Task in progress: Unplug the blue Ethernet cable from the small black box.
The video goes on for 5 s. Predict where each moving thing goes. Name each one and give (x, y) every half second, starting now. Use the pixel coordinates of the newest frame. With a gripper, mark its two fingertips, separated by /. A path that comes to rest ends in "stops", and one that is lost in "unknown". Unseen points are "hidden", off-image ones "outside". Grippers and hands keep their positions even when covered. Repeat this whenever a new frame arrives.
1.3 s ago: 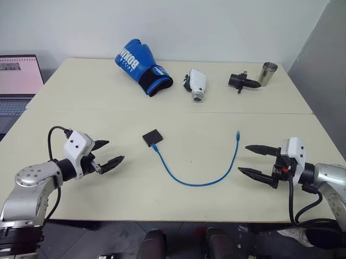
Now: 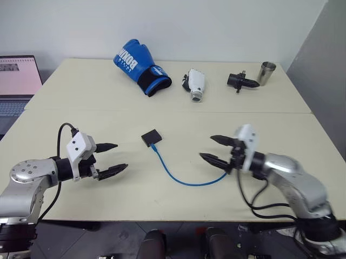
small black box: (152, 138) (152, 138) (151, 138) (155, 137) (152, 138) (148, 140) (150, 141) (151, 143) (157, 147) (159, 144) (159, 144)
blue Ethernet cable: (198, 166) (198, 166) (198, 166) (205, 166) (215, 161) (219, 158) (220, 158) (221, 157) (224, 160) stops
left gripper: (118, 146)/(128, 165) (117, 147)/(126, 167) (118, 147)/(127, 167) (117, 146)/(128, 161) (135, 141)/(141, 147) (149, 138)/(151, 142) (151, 139)/(152, 143) (153, 141)/(153, 144) (159, 145)/(159, 149) (161, 142)/(161, 147) (161, 142)/(161, 147)
right gripper: (210, 137)/(199, 154) (163, 148)/(153, 158) (158, 147)/(153, 152) (164, 146)/(161, 148) (166, 144)/(165, 147) (165, 142)/(165, 149) (165, 142)/(165, 152) (165, 142)/(166, 155) (176, 141)/(172, 156) (175, 145)/(171, 155) (171, 146)/(168, 155)

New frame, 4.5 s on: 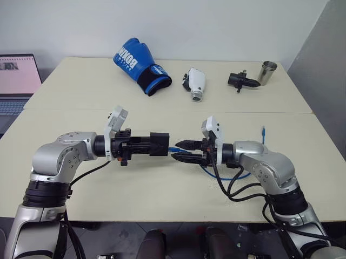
small black box: (159, 144) (159, 144) (159, 145) (159, 145) (152, 138) (149, 137) (148, 132) (133, 122) (119, 124) (117, 127) (117, 127)
blue Ethernet cable: (224, 160) (224, 160) (225, 161) (225, 161) (231, 166) (245, 156) (256, 149) stops
left gripper: (161, 142)/(161, 147) (161, 142)/(161, 147) (161, 142)/(161, 148) (161, 142)/(161, 148) (154, 136)/(154, 141) (151, 135)/(151, 140) (150, 129)/(151, 134) (132, 120)/(135, 124) (117, 122)/(123, 125) (110, 128)/(126, 131) (106, 131)/(129, 134)
right gripper: (175, 145)/(171, 155) (171, 146)/(168, 155) (170, 147)/(168, 153) (170, 148)/(169, 151) (181, 153)/(180, 156) (209, 125)/(208, 128) (223, 99)/(214, 107) (199, 112)/(189, 128) (185, 125)/(177, 146) stops

